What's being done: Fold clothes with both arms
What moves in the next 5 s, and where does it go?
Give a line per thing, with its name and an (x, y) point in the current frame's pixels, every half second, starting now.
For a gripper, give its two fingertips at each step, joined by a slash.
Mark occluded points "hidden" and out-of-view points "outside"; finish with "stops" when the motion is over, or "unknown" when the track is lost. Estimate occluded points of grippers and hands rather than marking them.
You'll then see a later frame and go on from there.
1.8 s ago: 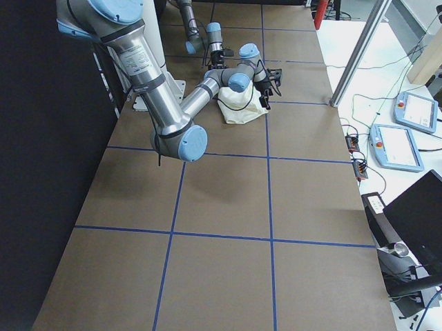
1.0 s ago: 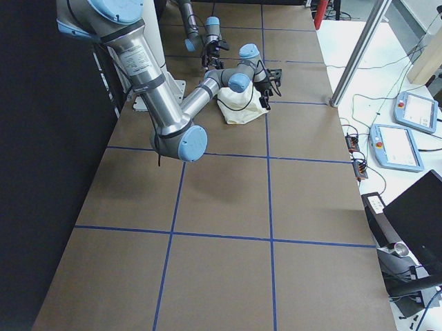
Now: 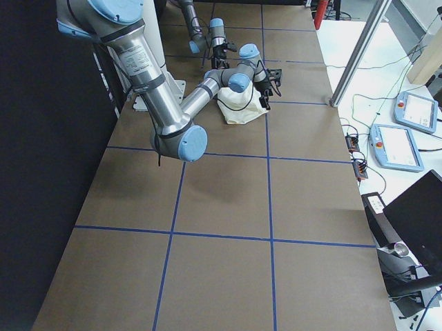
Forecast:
robot's left gripper: (227, 81)/(218, 79) (227, 83)/(219, 81) (221, 85)/(216, 84) (218, 83)/(217, 83) (217, 80)/(216, 80) (224, 75)/(220, 73) (234, 69)/(228, 66) (246, 74)/(243, 73) (250, 76)/(247, 76) stops

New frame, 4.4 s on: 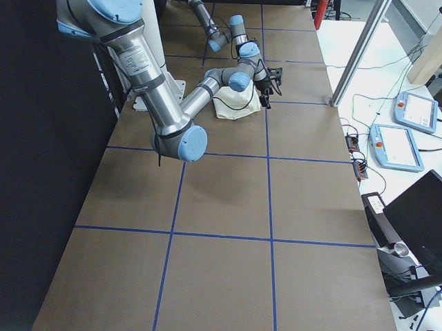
cream folded cloth: (235, 96) (235, 96) (236, 96) (239, 94) (242, 91) (244, 89) stops
robot's left gripper: (251, 77)/(247, 78) (250, 79)/(246, 79) (248, 80)/(245, 81) (249, 78)/(249, 78) (256, 76)/(256, 76) (260, 74)/(260, 74) (268, 59)/(265, 61) (263, 47)/(260, 50) (264, 29)/(258, 35) outside outside
robot's right gripper: (272, 95)/(269, 108) (272, 95)/(269, 109) (271, 96)/(269, 109) (271, 96)/(269, 109) (271, 96)/(269, 109) (272, 96)/(269, 109) (273, 95)/(271, 109) (279, 98)/(280, 112) (292, 125)/(300, 141) (277, 185)/(287, 209) (236, 232)/(240, 259)

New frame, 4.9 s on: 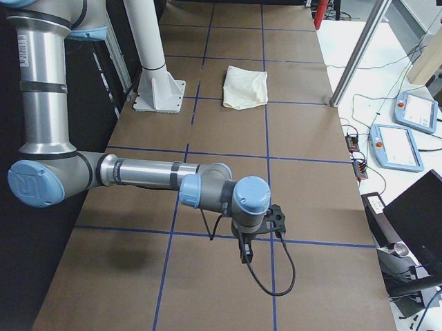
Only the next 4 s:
robot's right gripper: (239, 229)/(243, 256) (241, 228)/(245, 254) (244, 219)/(248, 244) stops

